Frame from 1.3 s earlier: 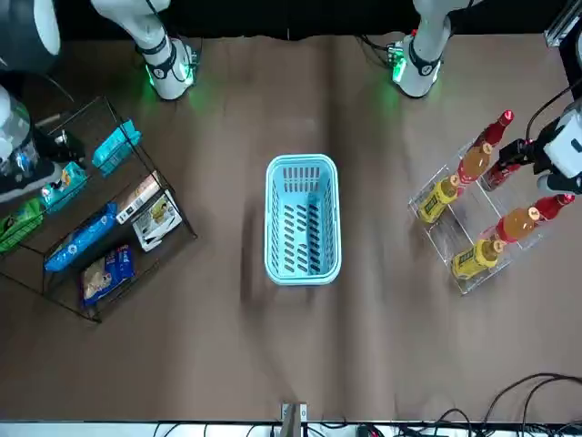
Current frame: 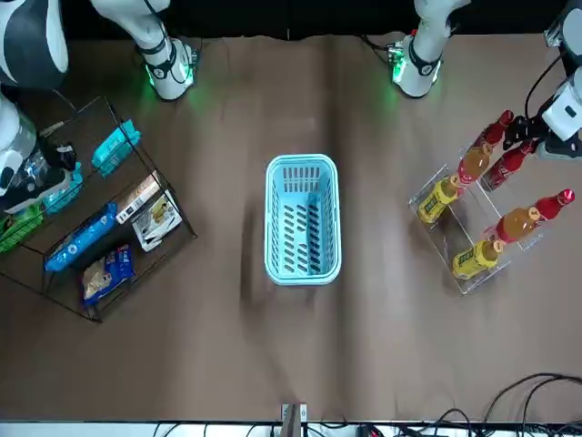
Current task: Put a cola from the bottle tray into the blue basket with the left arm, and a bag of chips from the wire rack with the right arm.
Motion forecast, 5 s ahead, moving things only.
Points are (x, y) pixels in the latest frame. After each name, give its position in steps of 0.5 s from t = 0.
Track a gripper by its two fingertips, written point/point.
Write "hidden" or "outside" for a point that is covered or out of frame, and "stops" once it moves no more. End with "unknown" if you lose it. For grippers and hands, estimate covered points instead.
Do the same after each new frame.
teal bag of chips: (61, 186) (59, 179) (56, 173) (54, 152) (80, 143) (142, 142) (237, 186) (300, 213) (312, 215) stops
red cola bottle: (506, 167) (506, 167) (507, 167) (509, 165) (537, 141) (530, 124) (471, 129) (406, 156) (368, 167) (334, 174) (318, 182)
left gripper: (60, 181)/(75, 168) (61, 173)/(71, 163) (63, 164)/(68, 158) (57, 148)/(62, 142) (80, 139)/(85, 133) (143, 138)/(147, 131) (239, 185)/(243, 178) (287, 208)/(292, 200) (286, 219)/(296, 207) (227, 197)/(234, 183) (170, 180)/(174, 165)
right gripper: (527, 153)/(511, 137) (526, 152)/(514, 140) (525, 151)/(517, 144) (528, 149)/(521, 142) (563, 119)/(554, 112) (553, 100)/(543, 95) (486, 106)/(475, 102) (416, 141)/(406, 138) (377, 155)/(367, 150) (343, 164)/(333, 159) (325, 175)/(314, 170)

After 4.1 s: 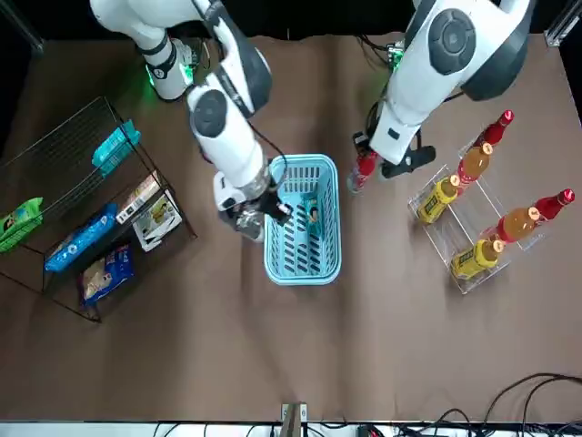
red cola bottle: (364, 168) (330, 175) (316, 183) (304, 191) (302, 197) (302, 201) (289, 203) stops
left gripper: (282, 223)/(291, 210) (219, 193)/(225, 179) (163, 178)/(166, 163) (107, 163)/(106, 148) (88, 165)/(85, 149) (77, 171)/(74, 154) (81, 168)/(77, 151) (85, 167)/(81, 151) (90, 167)/(86, 150) stops
right gripper: (373, 155)/(363, 150) (338, 165)/(328, 160) (323, 176)/(312, 172) (309, 187)/(298, 183) (305, 194)/(294, 190) (304, 199)/(292, 194) (309, 208)/(290, 196) (364, 199)/(349, 193) (410, 191)/(399, 185) (448, 173)/(445, 162) (474, 156)/(478, 141)

